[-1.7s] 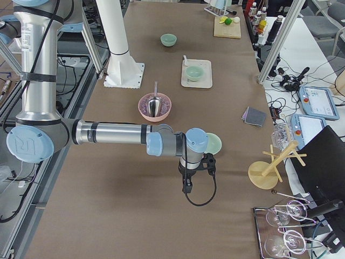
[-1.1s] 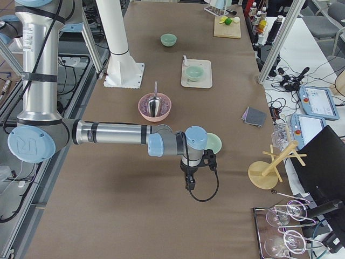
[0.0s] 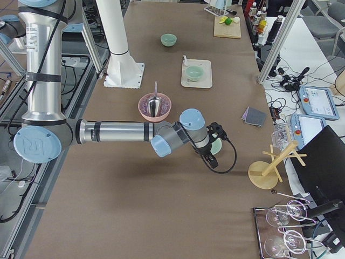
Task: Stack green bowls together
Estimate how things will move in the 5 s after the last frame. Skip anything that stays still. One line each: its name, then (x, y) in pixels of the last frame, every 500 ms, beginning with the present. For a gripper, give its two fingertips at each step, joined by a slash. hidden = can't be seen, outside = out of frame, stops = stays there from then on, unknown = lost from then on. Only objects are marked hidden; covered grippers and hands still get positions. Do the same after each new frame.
robot's left gripper: outside outside (192, 6)/(189, 8) (184, 19)/(181, 21) (177, 30)/(173, 33) (173, 35)/(169, 38) stops
robot's right gripper: (203, 153)/(213, 166) (203, 156)/(213, 171) (210, 144)/(215, 159) (212, 138)/(217, 153) (212, 138)/(216, 154) (212, 139)/(216, 155) (211, 139)/(216, 155) (211, 139)/(216, 154) (211, 139)/(215, 155) stops

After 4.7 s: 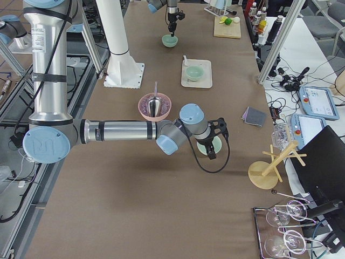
light green bowl: (170, 41) (174, 42) (178, 44) (183, 45) (188, 51) (193, 58) (198, 65) (198, 68) (196, 69) (195, 70) (194, 71)
robot's left gripper: (171, 38)/(171, 38) (171, 37)/(171, 37) (174, 36)/(174, 36) (183, 41)/(183, 41) (189, 46)/(189, 46) (197, 55)/(197, 55) (197, 61)/(197, 61) (195, 63)/(195, 63) (193, 64)/(193, 64) stops
robot's right gripper: (210, 140)/(214, 156) (209, 141)/(213, 157) (207, 145)/(210, 161) stops

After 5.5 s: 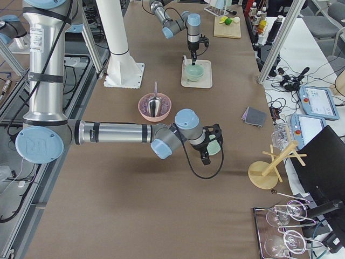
light green bowl: (209, 145) (209, 145) (209, 145) (209, 145) (209, 145) (209, 145) (209, 145) (209, 145) (210, 141) (211, 128) (212, 116)
robot's left gripper: (192, 66)/(192, 66) (192, 66)/(192, 66) (192, 66)/(192, 66) (192, 63)/(193, 66) (194, 45)/(195, 50) (201, 22)/(200, 27) (195, 15)/(194, 20) (195, 15)/(193, 19) stops
robot's right gripper: (205, 146)/(209, 162) (205, 146)/(209, 162) (205, 146)/(209, 162) (205, 146)/(209, 162) (205, 146)/(209, 162) (209, 143)/(212, 158) (213, 148)/(215, 161) (209, 151)/(210, 163) (207, 153)/(208, 159) (209, 149)/(209, 150) (212, 123)/(213, 124)

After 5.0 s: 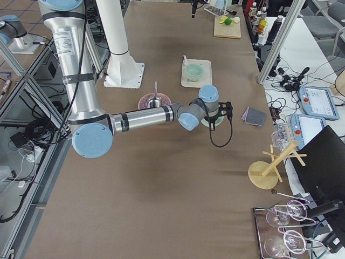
light green bowl: (212, 117) (206, 99) (200, 81) (195, 66) (195, 65) (195, 66) (195, 67) stops
robot's left gripper: (192, 14)/(191, 19) (194, 8)/(192, 13) (194, 1)/(193, 6) outside/(192, 1) stops
robot's right gripper: (212, 125)/(212, 126) (212, 93)/(212, 93) (201, 77)/(201, 77) (197, 71)/(197, 71) (196, 71)/(196, 71) (197, 71)/(197, 72) (197, 72)/(197, 72) (196, 73)/(196, 73) (196, 74)/(196, 74) (196, 73)/(196, 76) (197, 68)/(198, 77)

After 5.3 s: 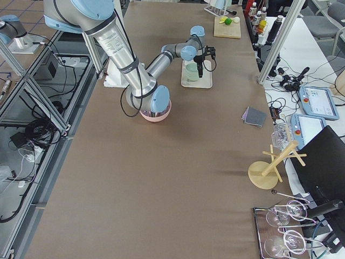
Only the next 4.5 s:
robot's right gripper: (199, 69)/(200, 77) (205, 78)/(208, 87) (210, 94)/(214, 104) (204, 125)/(210, 137) (188, 155)/(193, 171) (174, 166)/(175, 184) stops

